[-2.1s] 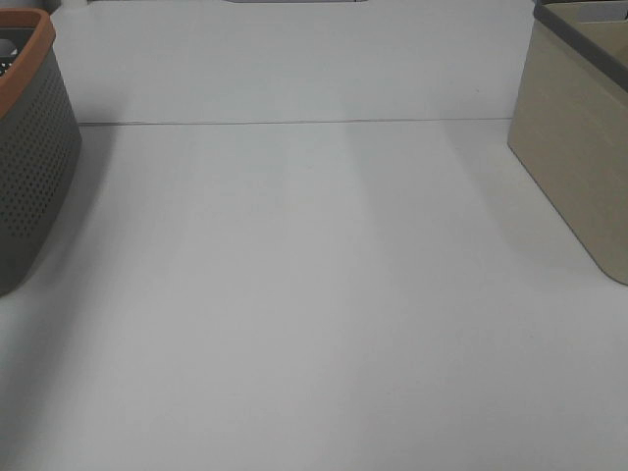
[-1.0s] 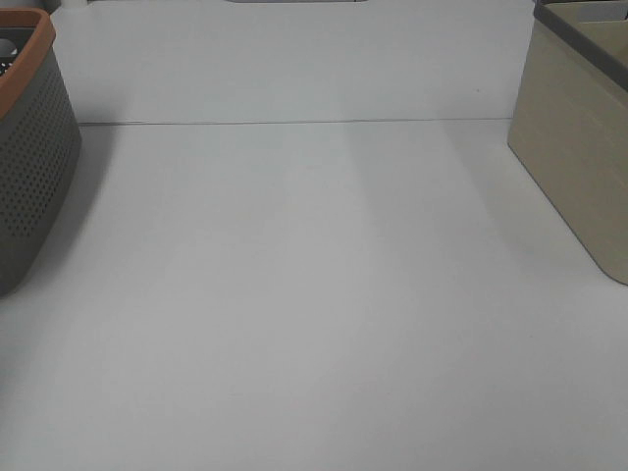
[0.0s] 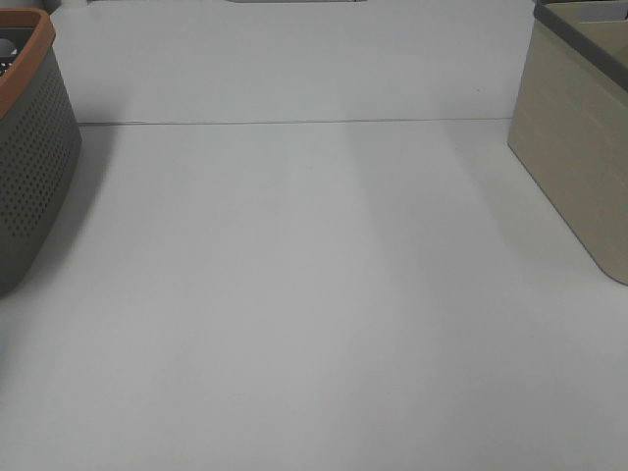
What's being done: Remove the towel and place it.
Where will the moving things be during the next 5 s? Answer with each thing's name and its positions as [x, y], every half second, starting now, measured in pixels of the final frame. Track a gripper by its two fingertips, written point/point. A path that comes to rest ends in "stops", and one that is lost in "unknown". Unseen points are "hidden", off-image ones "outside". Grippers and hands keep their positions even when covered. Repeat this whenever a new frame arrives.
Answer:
dark grey towel: hidden hidden hidden hidden hidden hidden hidden hidden [29, 40] [115, 61] [76, 56]

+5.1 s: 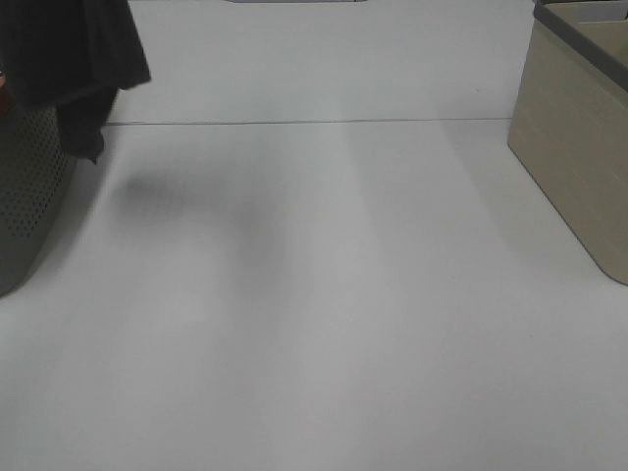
dark grey towel: [71, 55] [182, 105] [225, 123] [241, 128] [254, 133] [263, 138] [263, 139] [262, 139] [260, 139] [258, 137] [268, 127]
right gripper: outside outside [608, 239]/[626, 211] [498, 201]/[537, 159] [419, 195]/[465, 150] [376, 212]/[419, 172] [325, 216]/[360, 185] [305, 218]/[326, 195] [305, 216]/[318, 198] [316, 198]/[324, 187] [351, 172]/[355, 164]

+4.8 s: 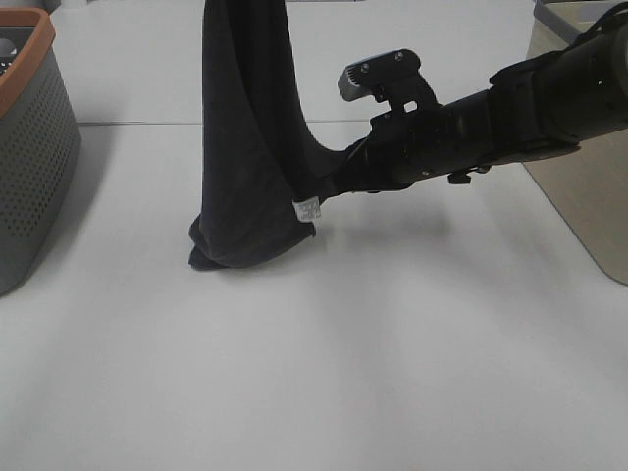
dark grey towel: [256, 135] [285, 115] [314, 94] [272, 111] [292, 88] [301, 73] [308, 66] [308, 123] [300, 194] [299, 217] [307, 242]
left gripper: outside outside outside outside outside outside outside [167, 78]/[168, 85] [150, 191]/[151, 198] [157, 255]/[157, 262] [157, 292]/[158, 300]
right gripper: [322, 187]/[327, 180] [395, 149]/[397, 140] [469, 110]/[468, 100] outside outside outside outside [458, 86]/[459, 78] [459, 196]/[460, 189] [466, 261]/[468, 253] [460, 318]/[467, 309]

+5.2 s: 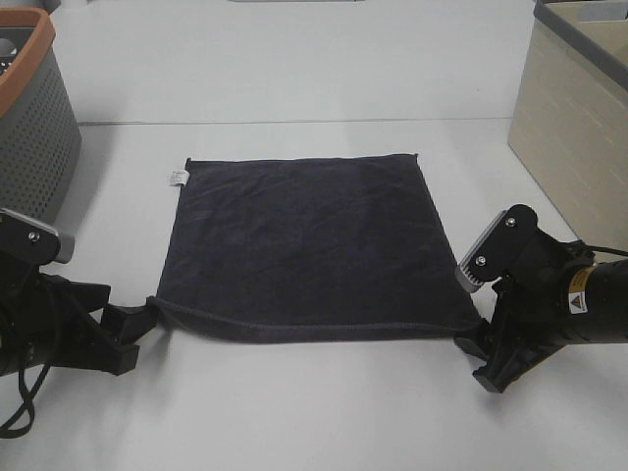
left gripper: [157, 307]/[158, 315] [145, 323]/[145, 333] [114, 253]/[110, 270] [102, 112]/[98, 132] outside outside outside outside outside outside outside
right gripper: [457, 340]/[467, 331] [463, 342]/[469, 328] [489, 325]/[475, 298] [491, 254]/[485, 234] [505, 111]/[551, 97] [513, 15]/[596, 6] outside outside outside outside outside

